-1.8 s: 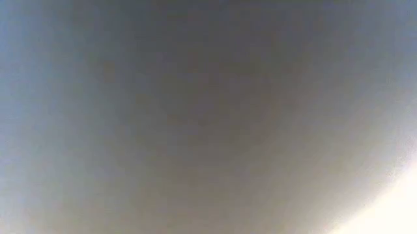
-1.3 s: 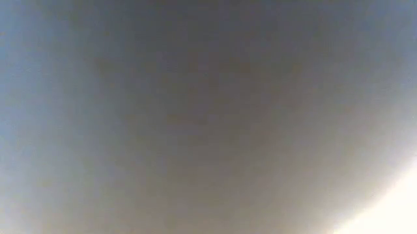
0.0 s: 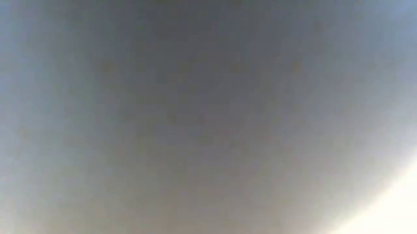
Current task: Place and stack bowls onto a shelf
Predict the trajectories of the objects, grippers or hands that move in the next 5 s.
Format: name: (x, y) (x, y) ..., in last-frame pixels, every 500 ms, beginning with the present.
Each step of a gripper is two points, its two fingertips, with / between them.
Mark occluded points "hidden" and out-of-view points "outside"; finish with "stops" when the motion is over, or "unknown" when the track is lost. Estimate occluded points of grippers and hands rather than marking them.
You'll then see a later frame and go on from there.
robot's left gripper: (107, 71)/(107, 70) (107, 71)/(107, 70) (107, 71)/(107, 70) (107, 70)/(107, 69) (103, 30)/(103, 29) (104, 2)/(104, 1) (125, 11)/(125, 9) (131, 2)/(131, 2) outside outside (155, 28)/(152, 25)
robot's right gripper: (309, 85)/(309, 85) (309, 85)/(309, 85) (309, 85)/(309, 85) (309, 85)/(309, 85) (307, 68)/(307, 68) (308, 44)/(308, 44) (309, 38)/(309, 38) (309, 37)/(309, 37) (309, 37)/(309, 37) (309, 33)/(309, 33) (308, 47)/(308, 47)

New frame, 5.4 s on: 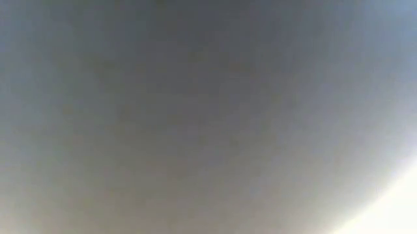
robot's left gripper: (152, 41)/(147, 41) (160, 62)/(154, 61) (159, 89)/(151, 92) (159, 86)/(150, 90) (159, 85)/(149, 90) (178, 94)/(168, 100) (185, 94)/(175, 98) (193, 106)/(184, 110) (195, 108)/(186, 112) (194, 121)/(192, 121) (203, 79)/(203, 79)

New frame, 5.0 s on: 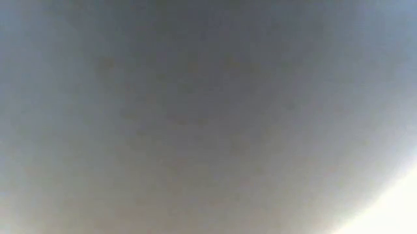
robot's left gripper: (203, 79)/(203, 79) (186, 81)/(186, 80) (180, 101)/(180, 101) (180, 106)/(182, 106) (191, 86)/(195, 85) (207, 42)/(210, 39) (190, 32)/(193, 28) outside outside outside outside
robot's right gripper: (308, 48)/(308, 48) (308, 48)/(308, 48) (308, 48)/(308, 48) (308, 48)/(308, 48) (308, 48)/(308, 48) (310, 25)/(310, 25) (310, 25)/(310, 25) (316, 31)/(316, 31) (336, 23)/(336, 23) (338, 24)/(337, 27) (358, 21)/(356, 26)

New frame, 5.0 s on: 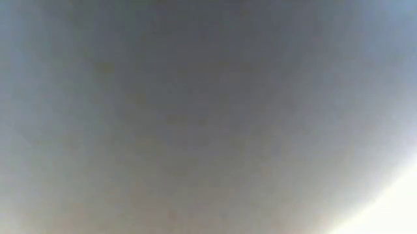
robot's left gripper: outside (99, 27)/(100, 21) (99, 31)/(99, 25) stops
robot's right gripper: (358, 21)/(356, 26) (371, 45)/(368, 50) (383, 65)/(379, 70) (385, 87)/(381, 91) (371, 95)/(368, 99) (371, 105)/(367, 109) (365, 114)/(360, 117) (357, 124)/(353, 127) (344, 127)/(344, 127) (310, 87)/(310, 87) (257, 55)/(257, 55)

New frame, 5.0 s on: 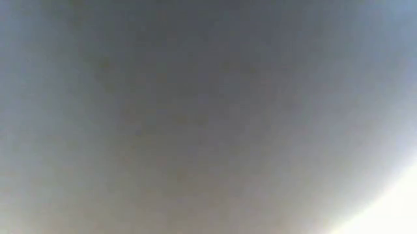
robot's left gripper: (97, 30)/(97, 23) (97, 30)/(97, 23) (97, 30)/(97, 23) (97, 30)/(97, 23) (97, 30)/(97, 23) (97, 30)/(97, 23) (97, 30)/(97, 23) (109, 37)/(109, 28) (128, 12)/outside (145, 12)/outside (156, 55)/(163, 33)
robot's right gripper: (257, 55)/(257, 55) (245, 87)/(245, 87) (246, 95)/(246, 95) (246, 97)/(246, 97) (247, 106)/(247, 106) (245, 110)/(246, 110) (239, 90)/(240, 91) (255, 24)/(256, 24) outside outside outside

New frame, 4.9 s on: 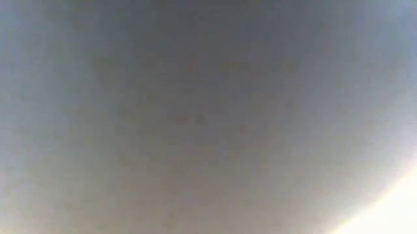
lavender bowl: (199, 104) (199, 104) (176, 94) (146, 81) (133, 65) (174, 47) (175, 61) (169, 77) (171, 93) (171, 98) (171, 100)
robot's left gripper: (157, 52)/(164, 28) (149, 61)/(156, 39) (139, 107)/(146, 89) (140, 114)/(141, 112) (146, 86)/(146, 86) (163, 64)/(163, 64) (163, 61)/(163, 61) (157, 78)/(158, 78) (157, 93)/(158, 93) stops
robot's right gripper: outside outside outside outside outside outside outside (275, 10)/(275, 9) (272, 6)/(272, 6) stops

